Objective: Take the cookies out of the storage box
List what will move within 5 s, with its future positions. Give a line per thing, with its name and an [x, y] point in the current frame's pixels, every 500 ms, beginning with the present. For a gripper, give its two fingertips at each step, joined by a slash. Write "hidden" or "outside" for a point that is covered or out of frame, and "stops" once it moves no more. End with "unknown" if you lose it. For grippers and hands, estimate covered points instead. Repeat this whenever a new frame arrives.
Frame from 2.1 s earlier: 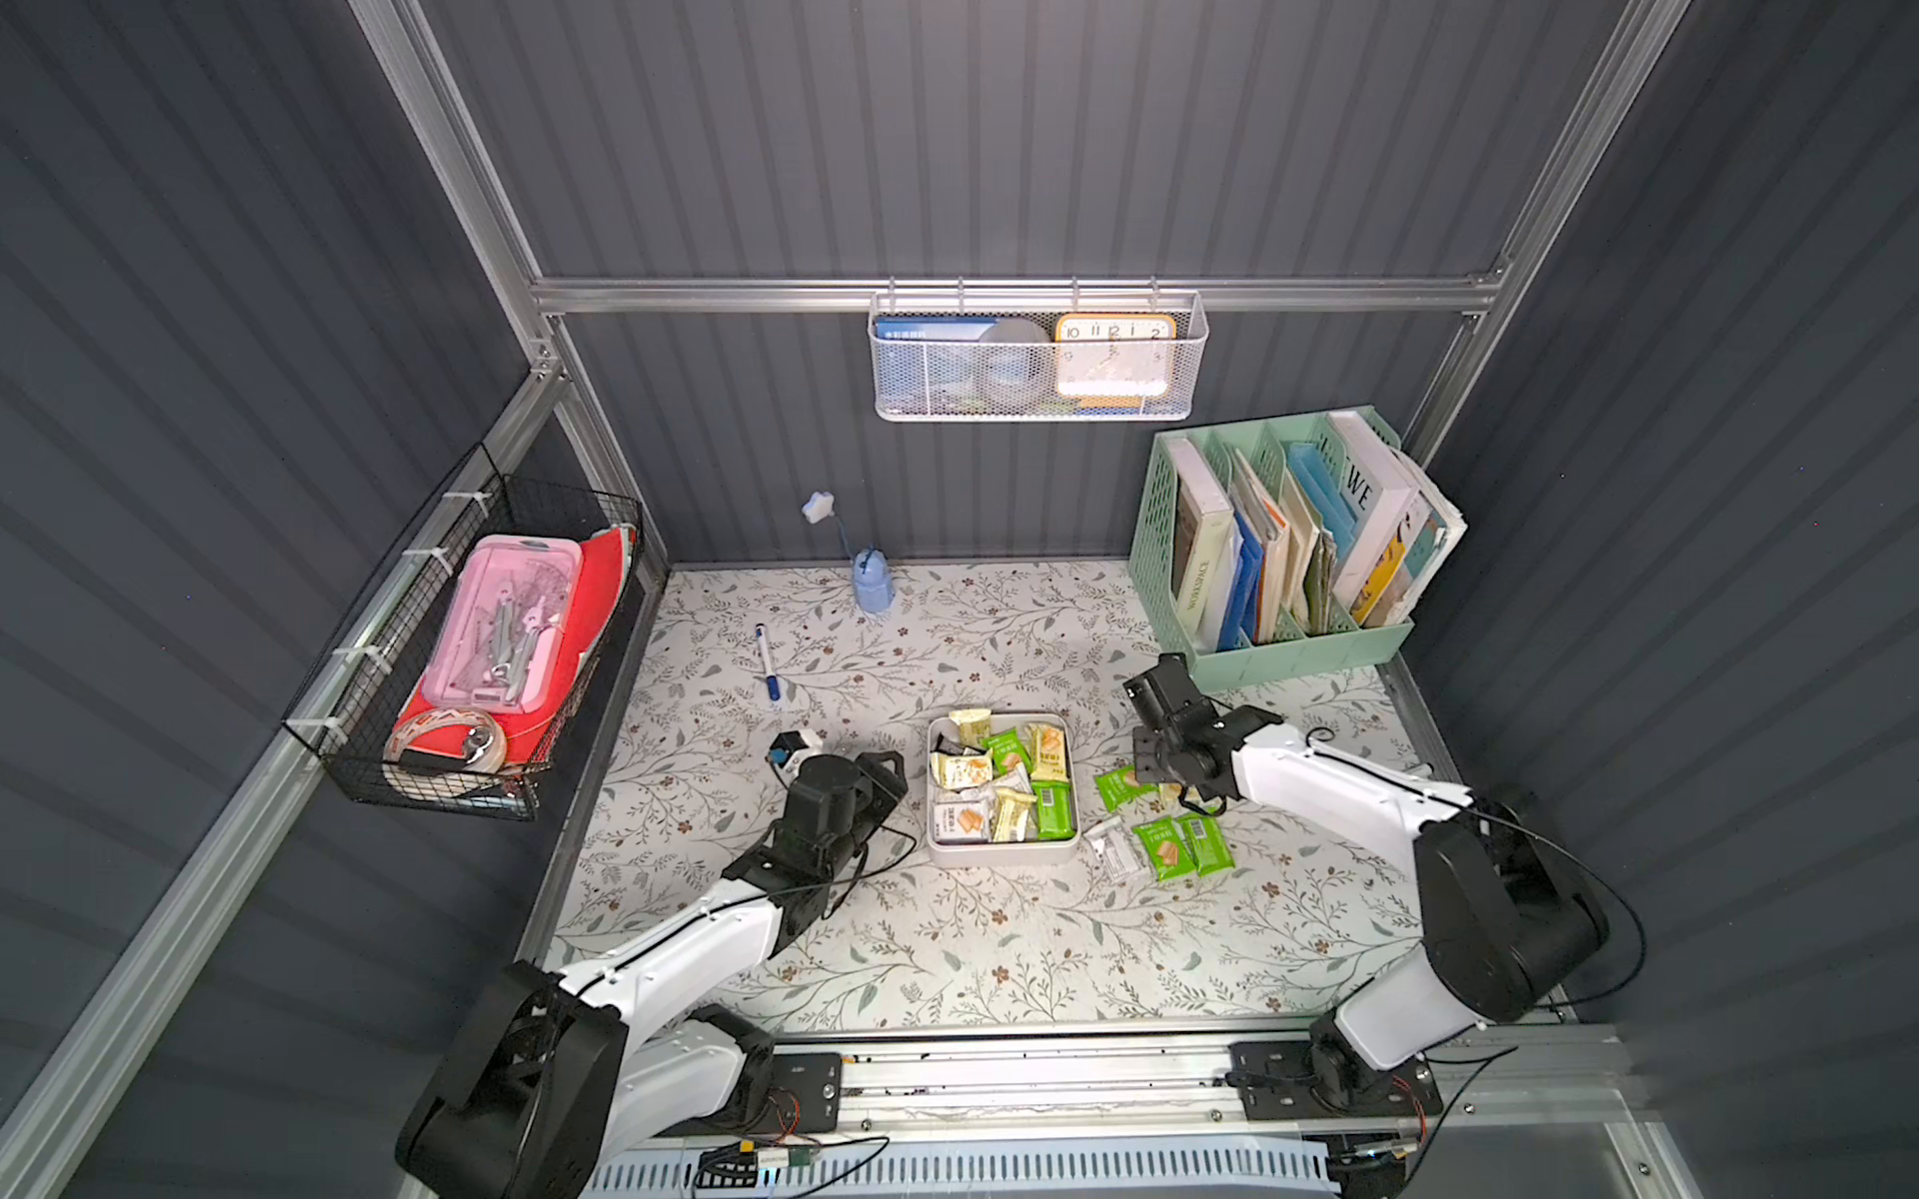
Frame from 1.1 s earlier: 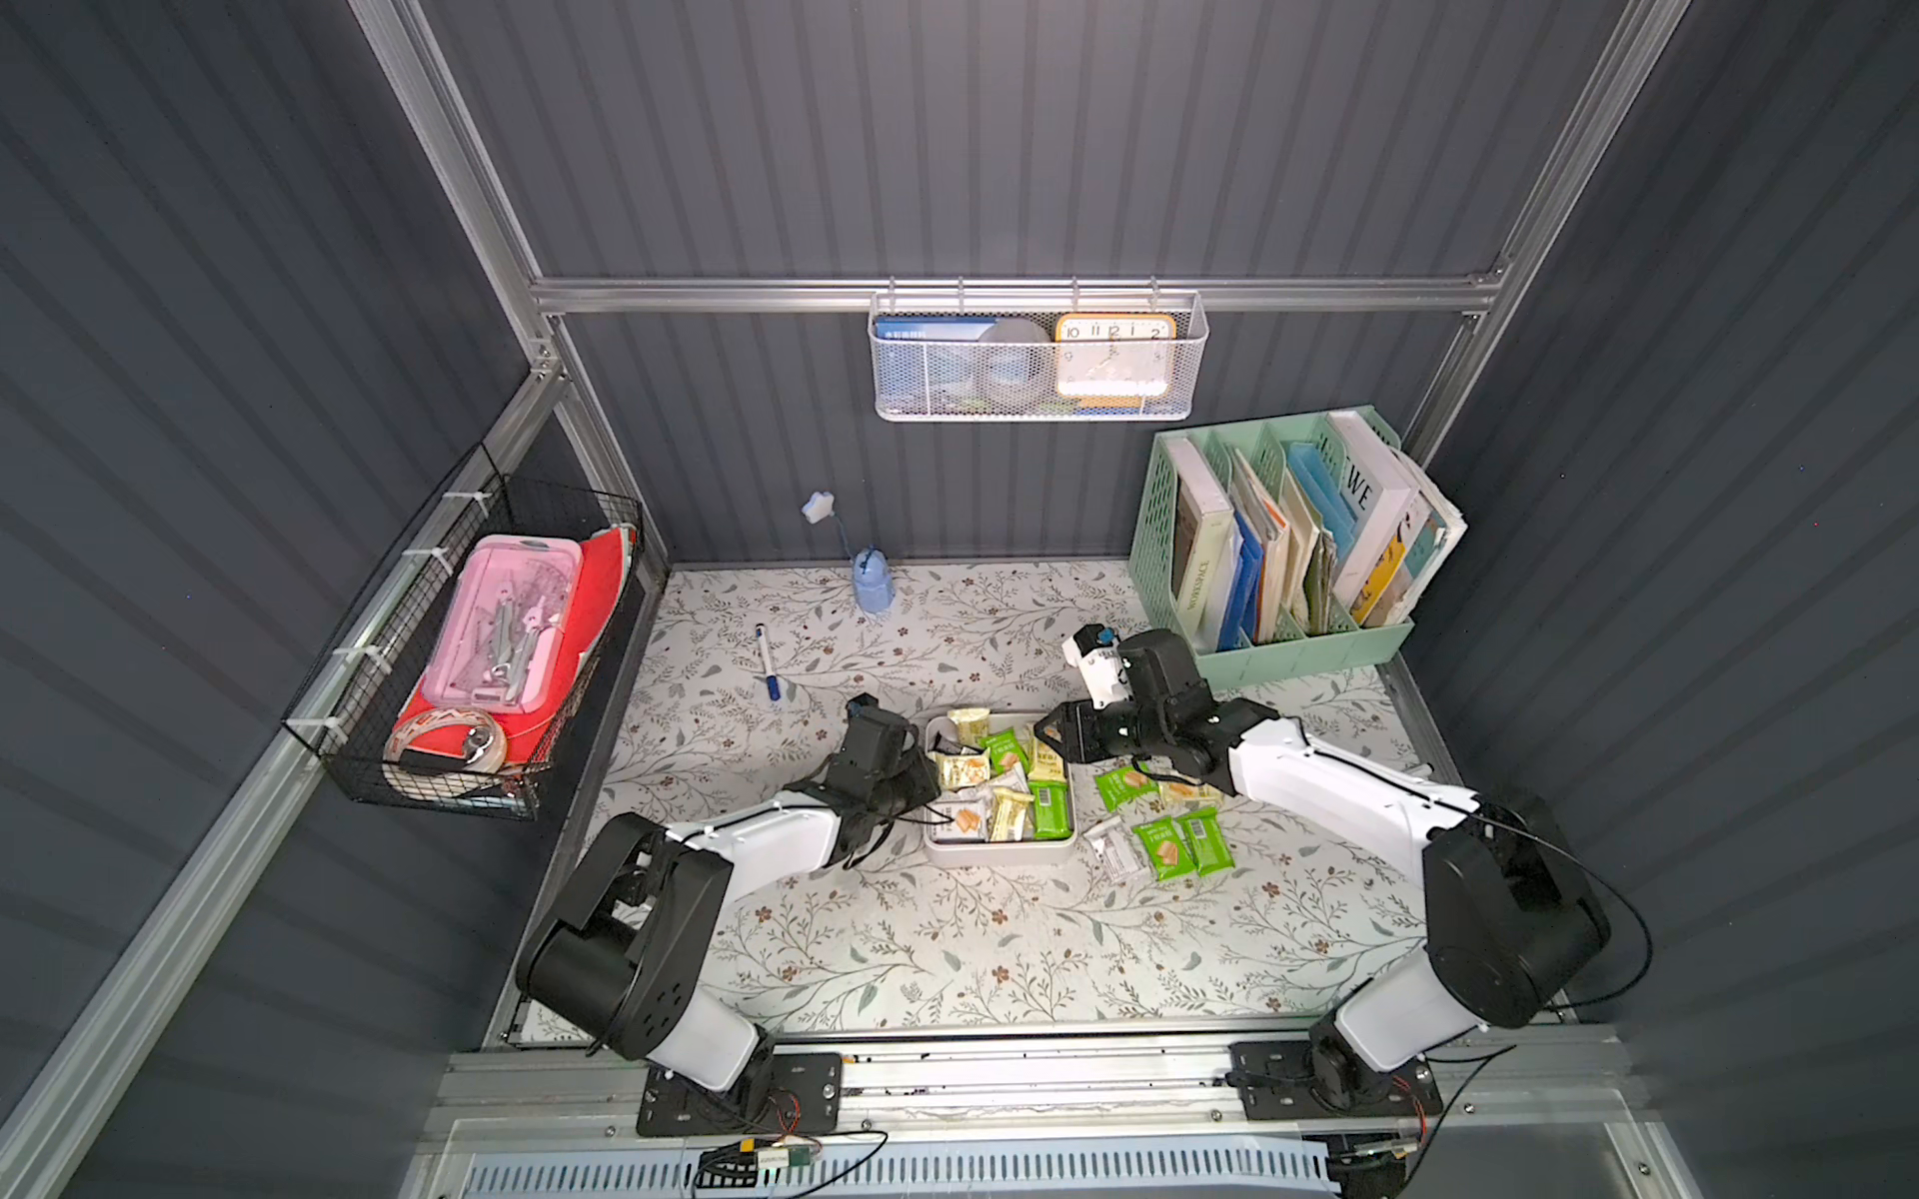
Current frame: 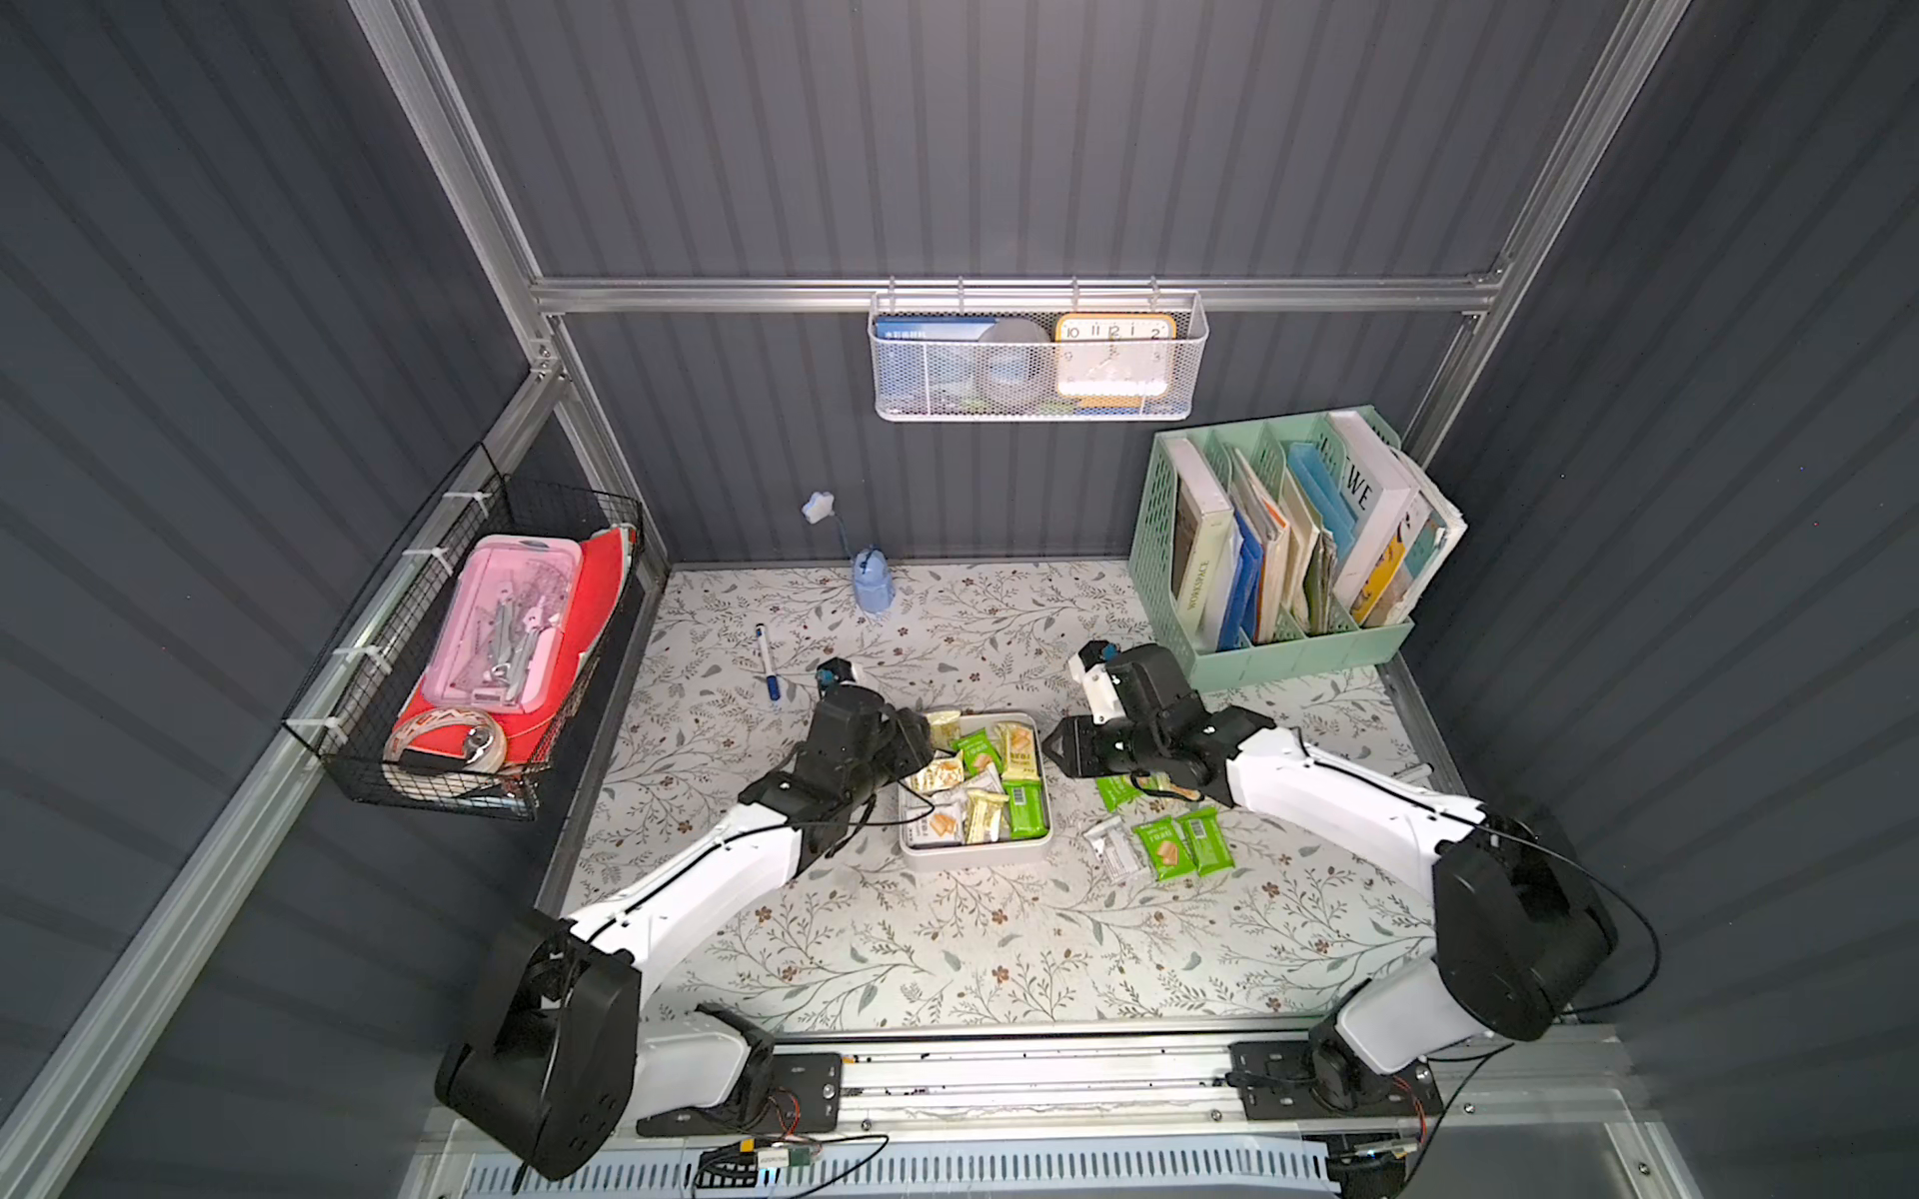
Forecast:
yellow-orange cookie packet: [1016, 749] [1016, 749] [1016, 749] [1016, 749] hidden hidden hidden hidden hidden [1083, 791] [1083, 791]
left gripper: [930, 731]/[932, 758] [1011, 731]/[1016, 758] [1016, 737]/[1019, 761] [1021, 740]/[1022, 761] [1022, 745]/[1025, 759] [1019, 734]/[1022, 746] [1097, 740]/[1100, 752] [1097, 776]/[1100, 788] [1085, 768]/[1094, 790] [1046, 744]/[1054, 769] [922, 733]/[928, 760]
right gripper: [1043, 734]/[1052, 761] [1106, 752]/[1118, 779] [1112, 755]/[1124, 782] [1107, 758]/[1119, 785] [1106, 758]/[1118, 785] [1109, 755]/[1121, 782] [1160, 749]/[1172, 782] [1175, 752]/[1187, 785] [1165, 750]/[1177, 783] [1111, 741]/[1124, 773] [1001, 746]/[1019, 773]

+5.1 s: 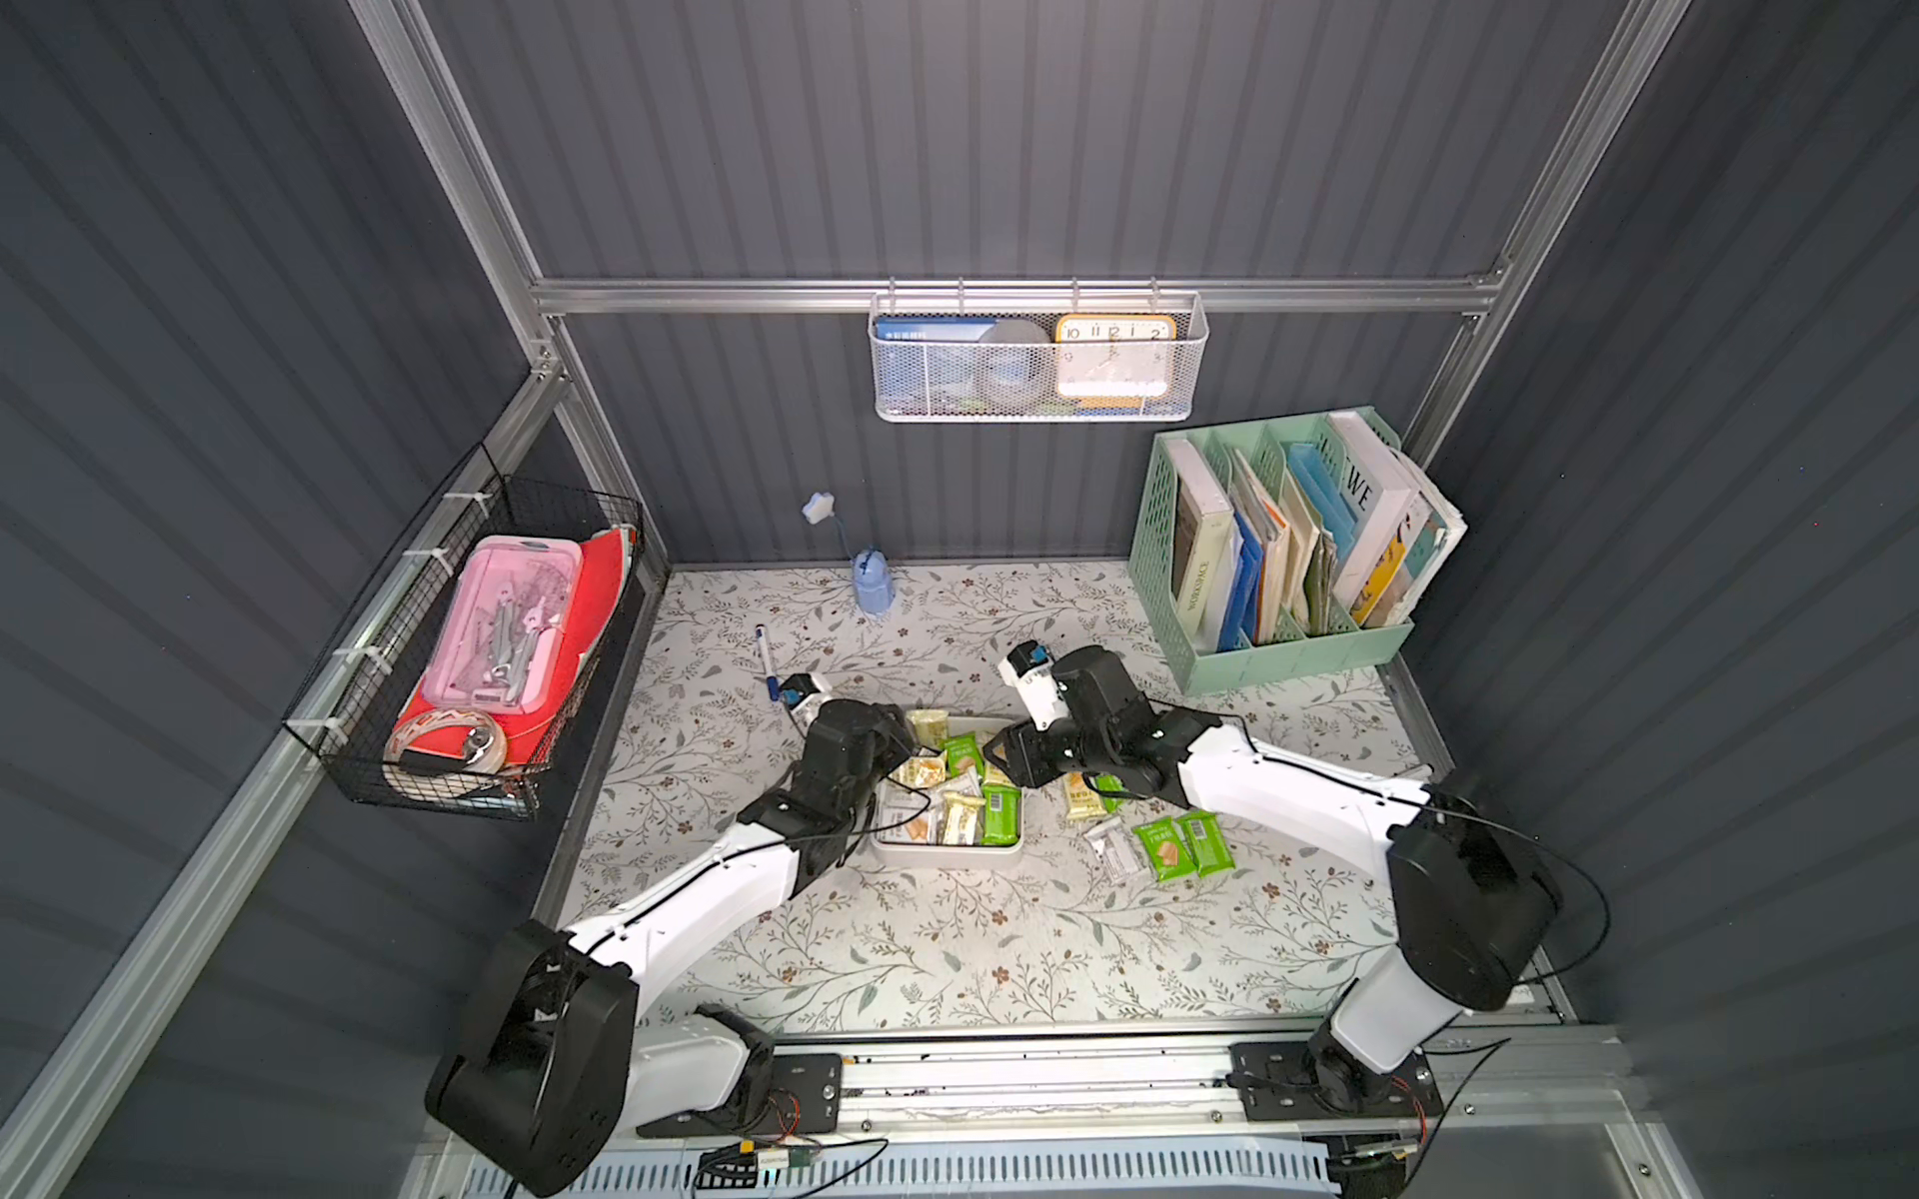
pale yellow cookie packet: [926, 725] [926, 725] [926, 725] [925, 721] [921, 714] [949, 711] [1057, 794] [1060, 865] stops
left gripper: [906, 731]/[912, 758] [875, 740]/[881, 764] [870, 743]/[876, 767] [869, 743]/[875, 767] stops
right gripper: [987, 746]/[1004, 773] [953, 727]/[976, 751] [930, 725]/[954, 745] [925, 720]/[939, 733] [926, 711]/[936, 720] [957, 705]/[966, 717] [1063, 783]/[1072, 795] [1065, 838]/[1077, 850] [1038, 812]/[1061, 835] [993, 778]/[1015, 801] [957, 800]/[986, 812]

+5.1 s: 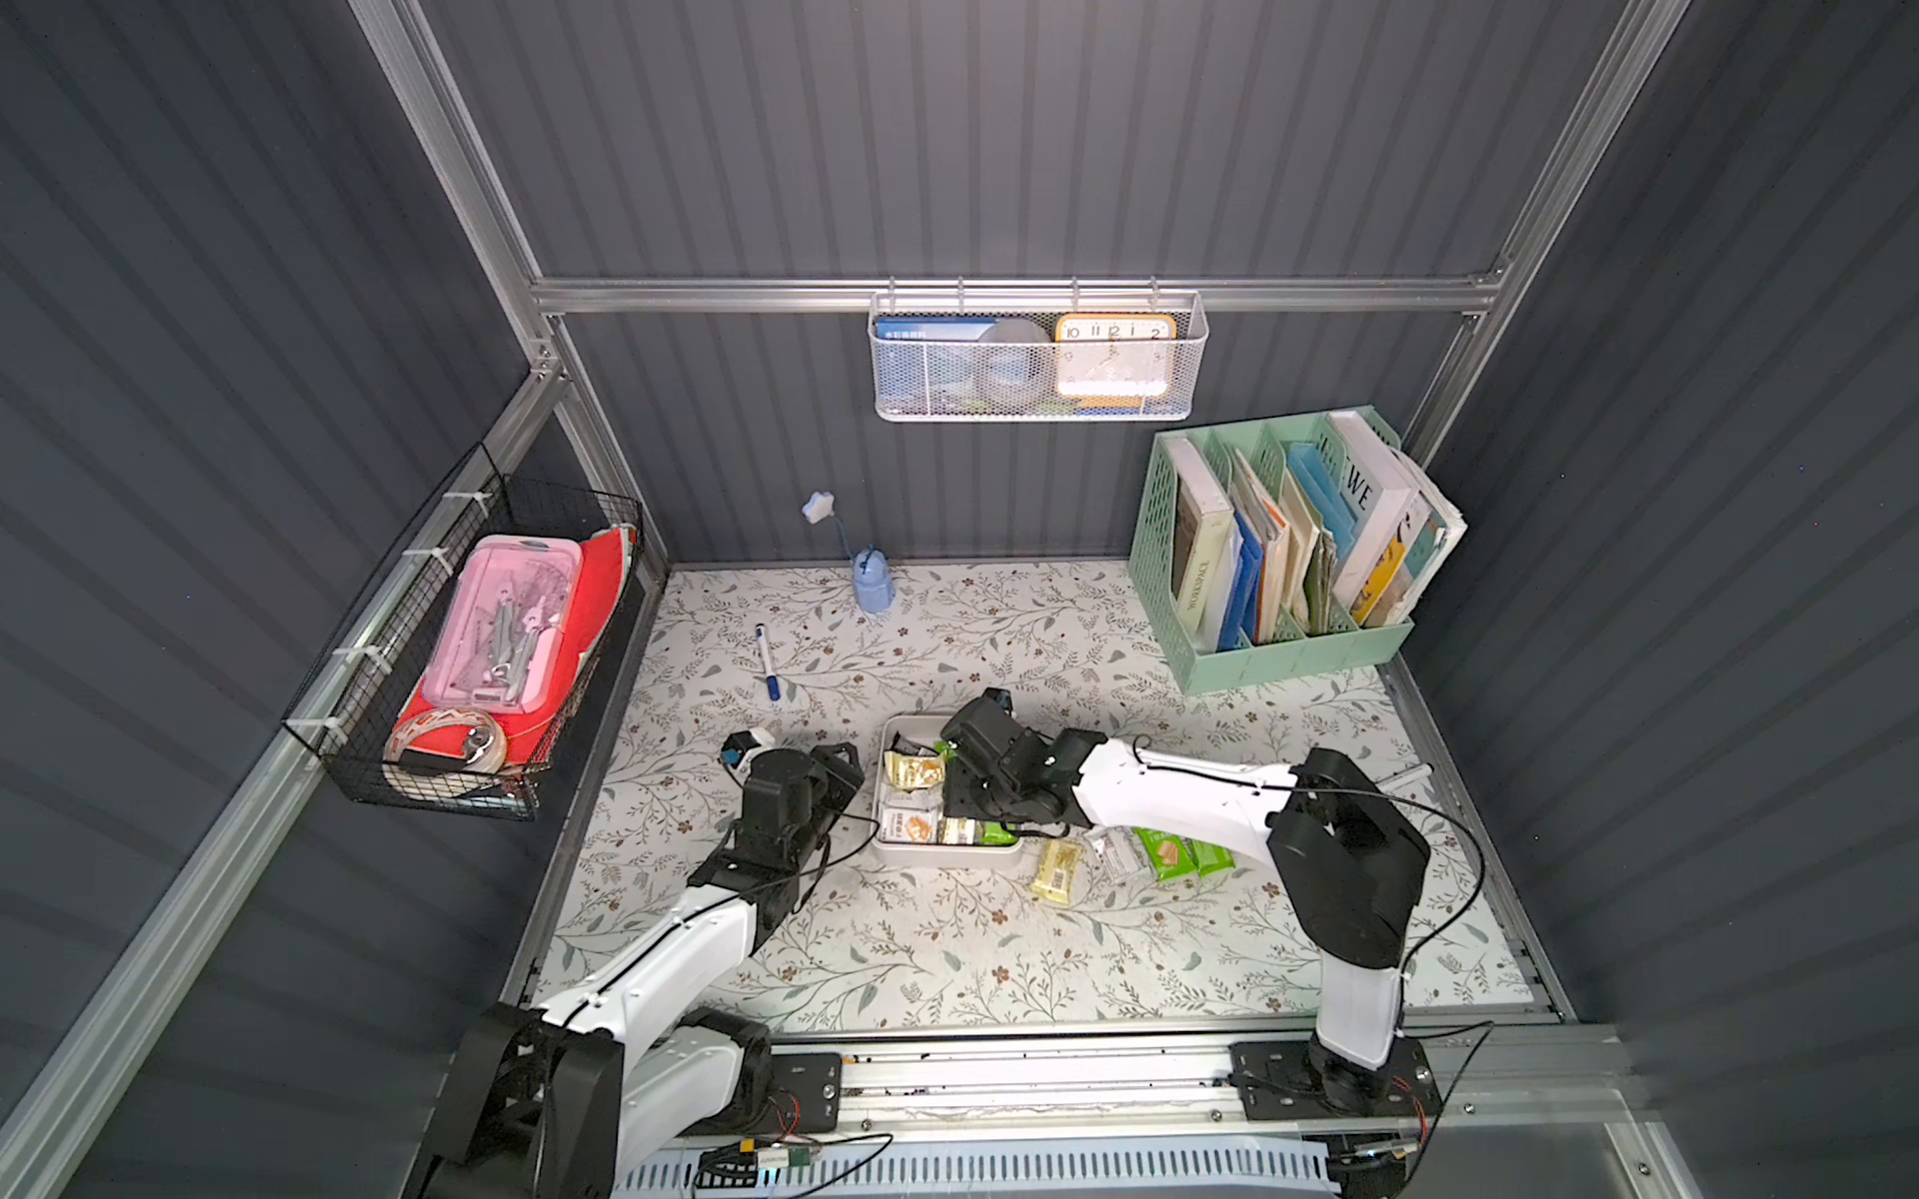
pale yellow cookie packet: [959, 818] [959, 818] hidden hidden [993, 794] [1019, 803] [1054, 814] stops
left gripper: [855, 749]/[864, 776] [855, 752]/[864, 779] [855, 752]/[864, 779] [855, 752]/[864, 779] [855, 752]/[864, 779] [855, 752]/[864, 779] [855, 751]/[864, 778] [867, 749]/[876, 776] [915, 761]/[923, 789] [964, 772]/[970, 802] [996, 782]/[1000, 808]
right gripper: [948, 806]/[978, 815] [940, 814]/[970, 824] [942, 820]/[963, 827] [958, 809]/[972, 815] [980, 788]/[993, 794] [1015, 787]/[1027, 793] [1047, 796]/[1062, 802] [1038, 786]/[1066, 797] [1052, 776]/[1075, 793] [1067, 765]/[1083, 790] [1076, 758]/[1088, 788]

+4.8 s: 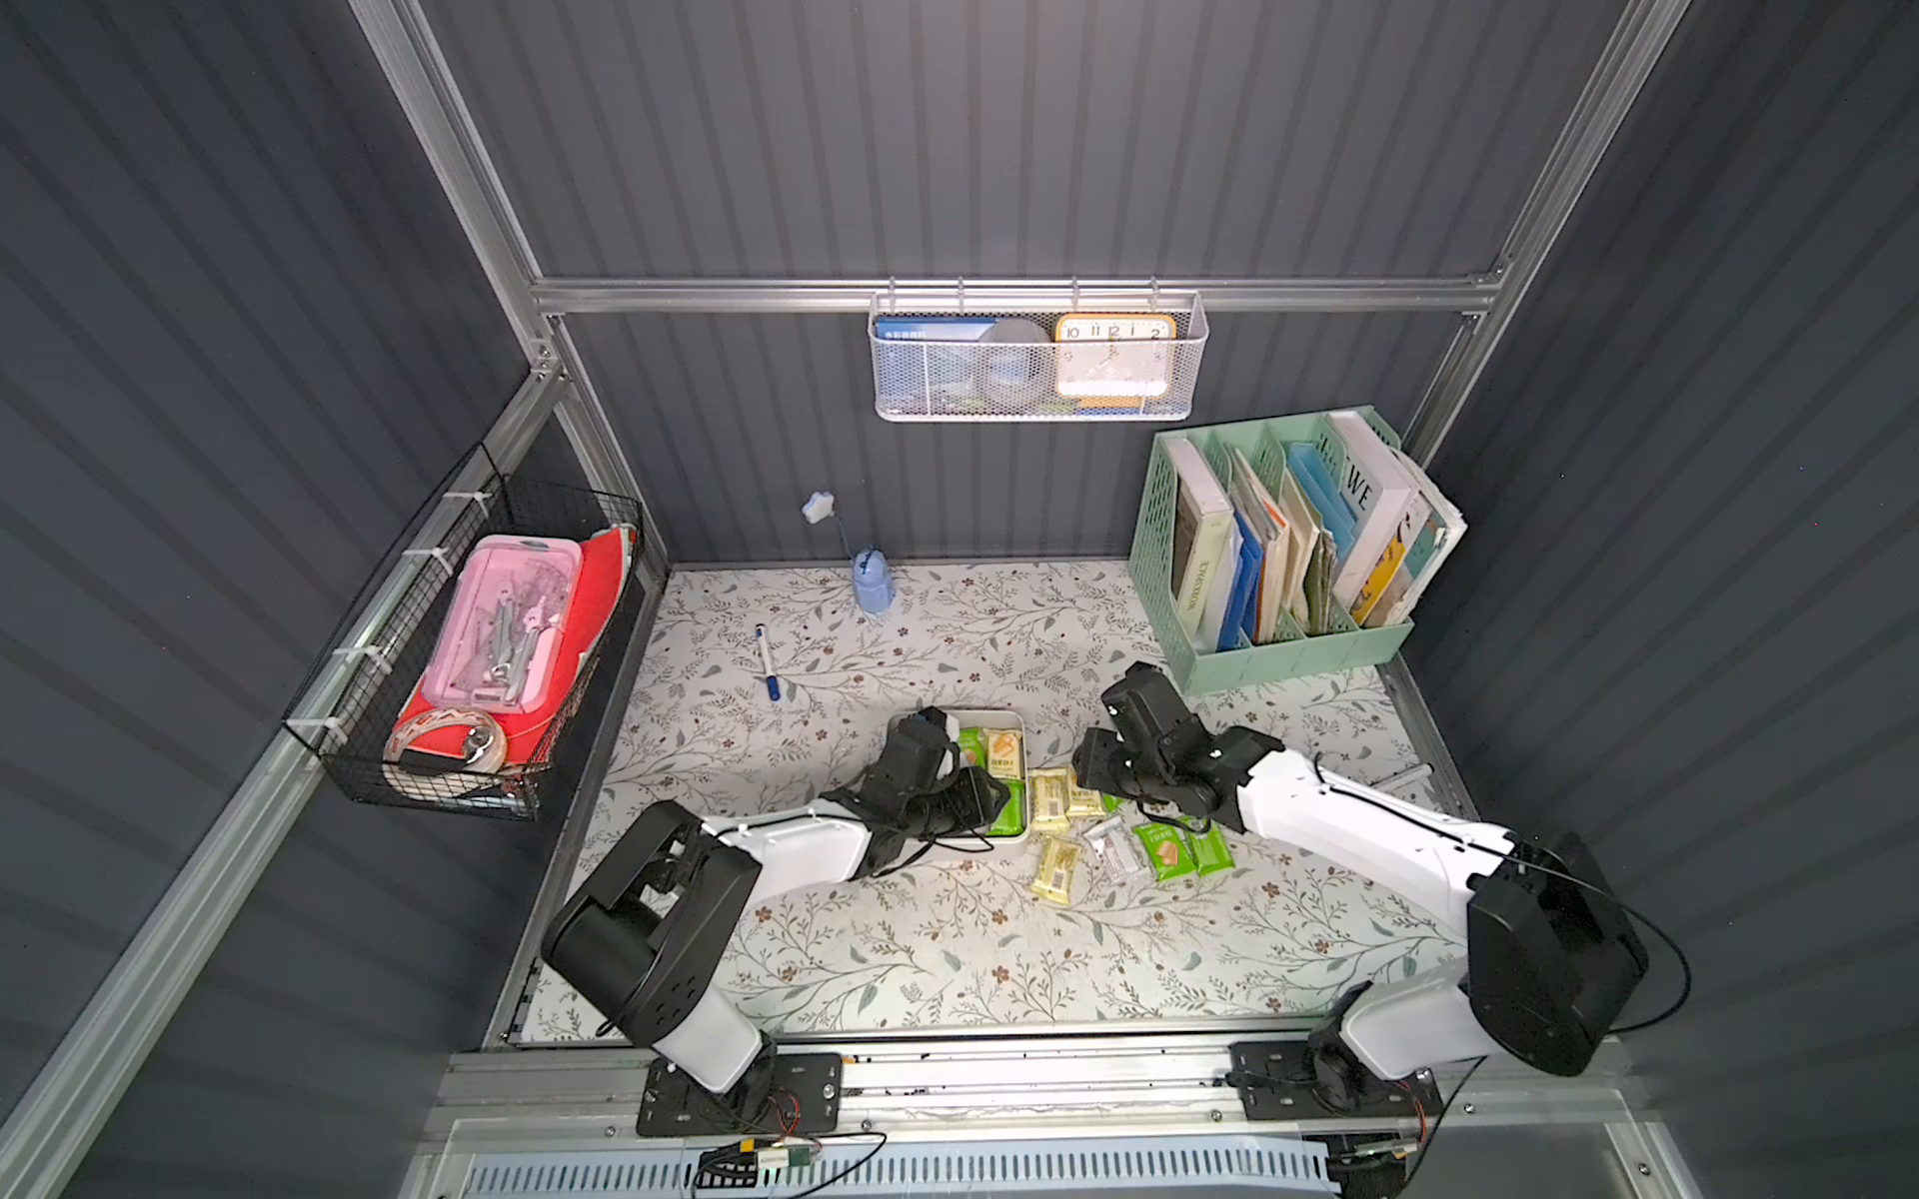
green cookie packet: [1004, 809] [1011, 806] [1013, 803] [980, 758] [927, 753] [928, 753] [989, 739] [1054, 726] stops
left gripper: [993, 779]/[998, 809] [1002, 785]/[1002, 806] [998, 788]/[998, 800] [969, 761]/[971, 773] [912, 756]/[918, 768] [912, 755]/[917, 767] [977, 738]/[980, 750] [1044, 718]/[1047, 731] [1055, 725]/[1059, 740] [1033, 664]/[1036, 697] [909, 699]/[913, 731]
right gripper: [1076, 758]/[1088, 788] [1076, 758]/[1088, 788] [1076, 761]/[1088, 791] [1068, 758]/[1079, 788] [1011, 761]/[1020, 776] [1003, 752]/[1013, 770] [1121, 721]/[1132, 752] [1174, 751]/[1183, 784] [1178, 758]/[1187, 791] [1133, 744]/[1142, 777] [1007, 735]/[1023, 765]

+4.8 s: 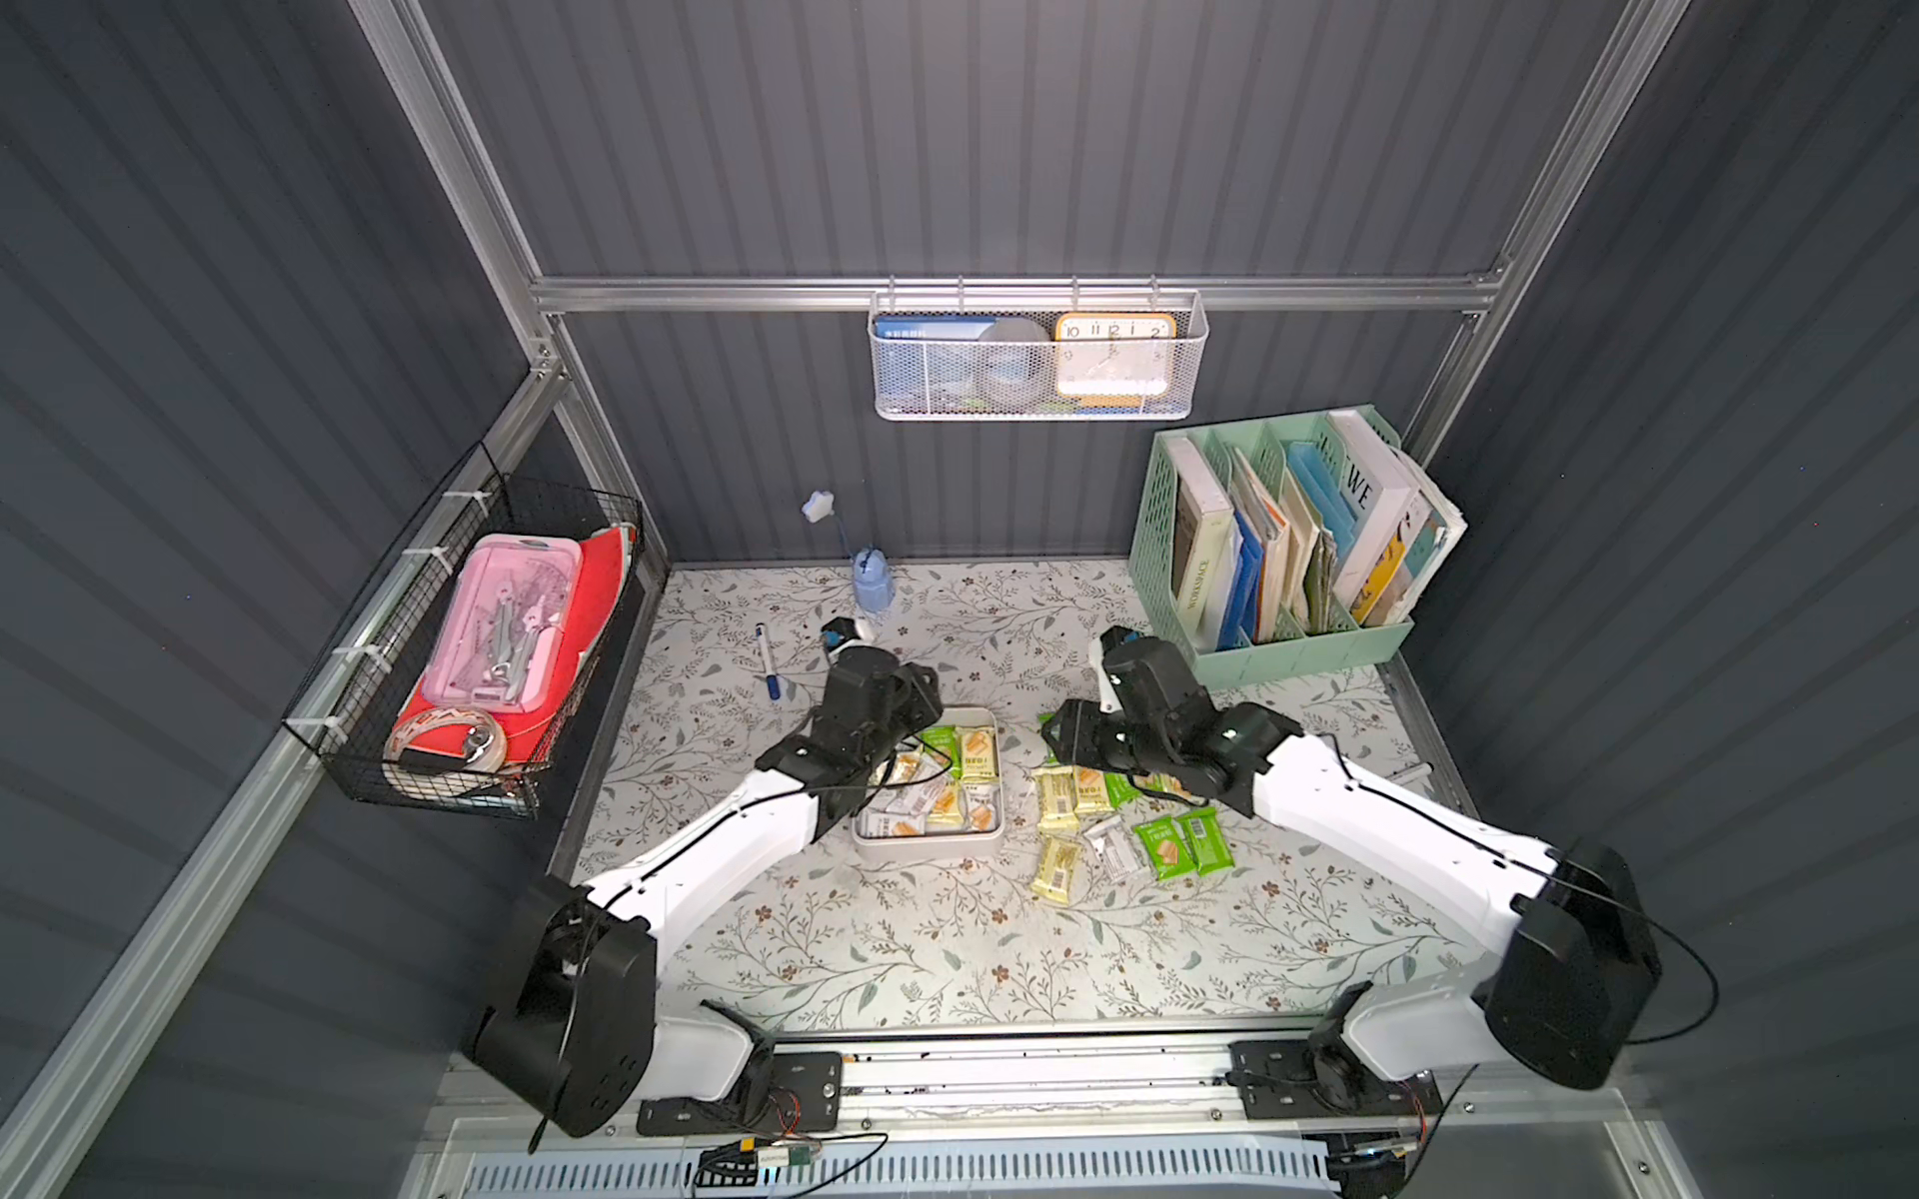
white cookie packet: [917, 791] [917, 791] [917, 791] hidden hidden hidden hidden [983, 779] [1060, 757] [1104, 741] [1100, 737]
left gripper: [936, 677]/[939, 710] [868, 732]/[873, 763] [847, 763]/[856, 790] [834, 763]/[845, 792] [831, 763]/[841, 793] [829, 766]/[840, 794] [828, 767]/[840, 794] [828, 761]/[840, 791] [839, 759]/[849, 789] stops
right gripper: [1046, 722]/[1059, 755] [949, 755]/[968, 780] [913, 776]/[939, 795] [901, 782]/[931, 800] [900, 786]/[928, 800] [904, 790]/[925, 799] [908, 788]/[924, 794] [978, 767]/[993, 773] [1052, 743]/[1067, 745] [1091, 726]/[1114, 726] [1048, 720]/[1078, 728]

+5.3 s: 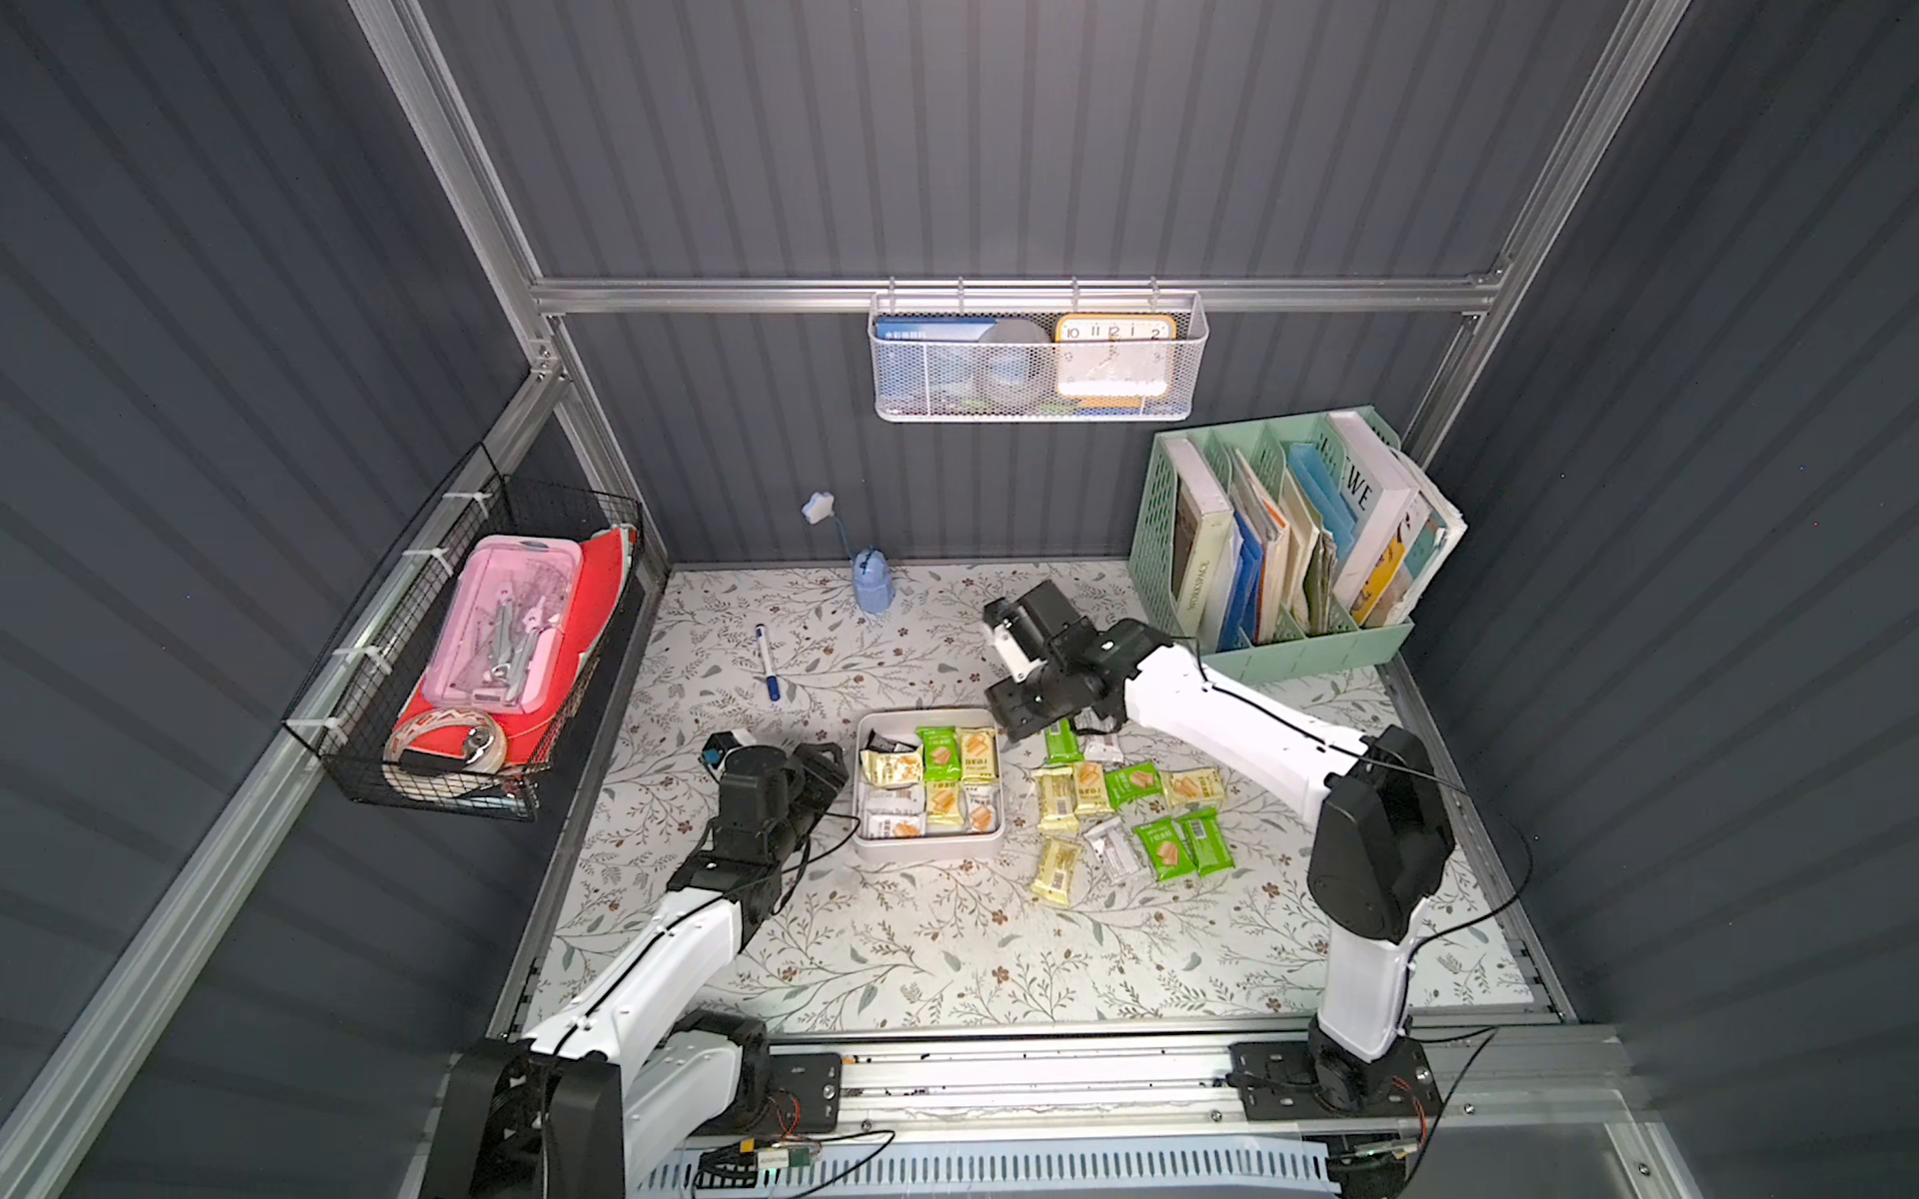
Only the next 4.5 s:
yellow cookie packet: [891, 767] [891, 767] [891, 767] [891, 767] [891, 767] hidden hidden [926, 737] hidden hidden
left gripper: [840, 749]/[849, 779] [798, 767]/[811, 796] [774, 781]/[792, 806] [765, 790]/[786, 814] [765, 791]/[786, 815] [765, 791]/[786, 815] [768, 791]/[786, 815] [783, 785]/[797, 809] [798, 783]/[807, 807] [811, 778]/[818, 804]
right gripper: [996, 716]/[1022, 737] [921, 763]/[942, 786] [900, 767]/[913, 790] [892, 770]/[904, 794] [889, 775]/[900, 794] [889, 773]/[898, 785] [893, 764]/[903, 776] [964, 750]/[973, 761] [1090, 737]/[1102, 744] [1121, 740]/[1137, 748]

